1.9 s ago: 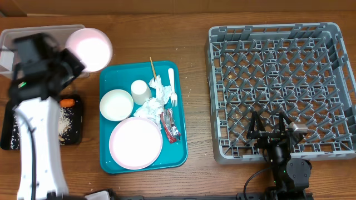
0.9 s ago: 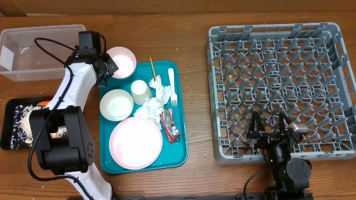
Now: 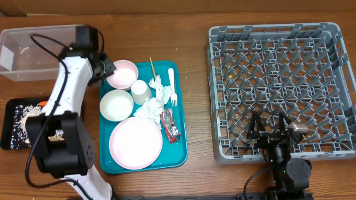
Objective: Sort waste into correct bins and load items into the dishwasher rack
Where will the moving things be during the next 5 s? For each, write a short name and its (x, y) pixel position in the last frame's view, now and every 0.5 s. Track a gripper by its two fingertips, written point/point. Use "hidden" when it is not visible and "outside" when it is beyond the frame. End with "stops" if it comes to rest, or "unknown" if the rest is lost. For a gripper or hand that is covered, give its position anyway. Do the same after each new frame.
red foil wrapper: (170, 126) (170, 126) (170, 126) (170, 126) (170, 126) (171, 126) (172, 128) (174, 130) (157, 98) (115, 74) (68, 54)
robot's left gripper: (103, 76)/(108, 73) (104, 63)/(129, 48) (141, 103)/(172, 98) (159, 133)/(187, 128) (161, 131)/(187, 123) (161, 128)/(186, 120) (166, 127)/(179, 123) (167, 130)/(167, 130) (155, 98)/(155, 98) (73, 42)/(73, 42) (48, 52)/(54, 42)

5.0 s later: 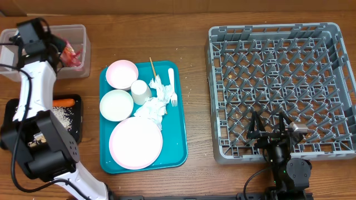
robot's left gripper: (48, 52)/(54, 42) (77, 43)/(86, 29) (137, 96)/(158, 84) (148, 107)/(168, 89) (152, 109)/(167, 91) (153, 110)/(167, 94) (156, 105)/(161, 100) (156, 105)/(159, 103) (161, 102)/(184, 98) (160, 86)/(178, 106) (161, 80)/(166, 105)

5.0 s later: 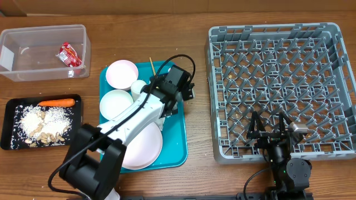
large crumpled white napkin: (151, 112) (151, 112) (154, 112) (157, 111) (166, 100) (161, 69) (98, 37) (69, 54) (65, 61) stops
robot's left gripper: (161, 80)/(166, 105) (160, 88)/(163, 113) (162, 97)/(163, 104) (160, 96)/(160, 96) (169, 85)/(169, 85) (163, 56)/(163, 56) (83, 20)/(83, 20) (50, 44)/(63, 40) (84, 30)/(102, 22) (159, 48)/(182, 68) (163, 69)/(175, 92)

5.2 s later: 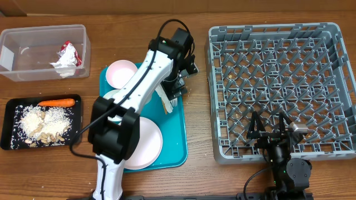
small twisted white napkin: (161, 92) (161, 92) (161, 92) (161, 92) (162, 92) (165, 91) (166, 78) (139, 44) (75, 32) (60, 54) (59, 55)
robot's left gripper: (163, 74)/(175, 96) (161, 77)/(171, 97) (160, 74)/(171, 93) (161, 77)/(171, 95) (163, 78)/(171, 91) (166, 85)/(166, 85) (171, 70)/(171, 70) (128, 25)/(128, 25) (40, 31)/(57, 27) (26, 55)/(51, 39) (41, 66)/(64, 42)

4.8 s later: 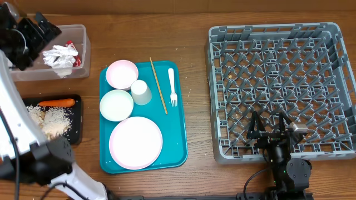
robot's left gripper: (41, 54)/(62, 32) (34, 88)/(61, 63) (47, 127)/(70, 99) (52, 146)/(62, 114) (54, 147)/(66, 116) stops
robot's right gripper: (254, 112)/(279, 113) (254, 112)/(279, 113) (254, 112)/(279, 113) (254, 112)/(279, 113) (242, 118)/(262, 113) (224, 144)/(229, 131) (233, 158)/(236, 132) (232, 115)/(246, 97) (169, 95)/(193, 84) (142, 86)/(166, 77) (132, 93)/(153, 82)

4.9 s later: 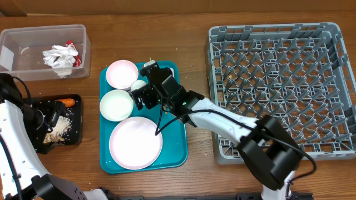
white cup: (141, 92) (141, 92) (141, 92) (141, 92) (146, 86) (153, 77) (185, 70) (253, 68) (306, 66) stops
robot's right gripper: (131, 93)/(152, 82) (131, 92)/(152, 80) (131, 93)/(150, 82) (132, 93)/(150, 83) (133, 92)/(147, 83) (134, 91)/(148, 83) (189, 50)/(207, 47) (308, 38)/(326, 46) (304, 53)/(323, 62) (287, 35)/(308, 42) (157, 90)/(180, 77)

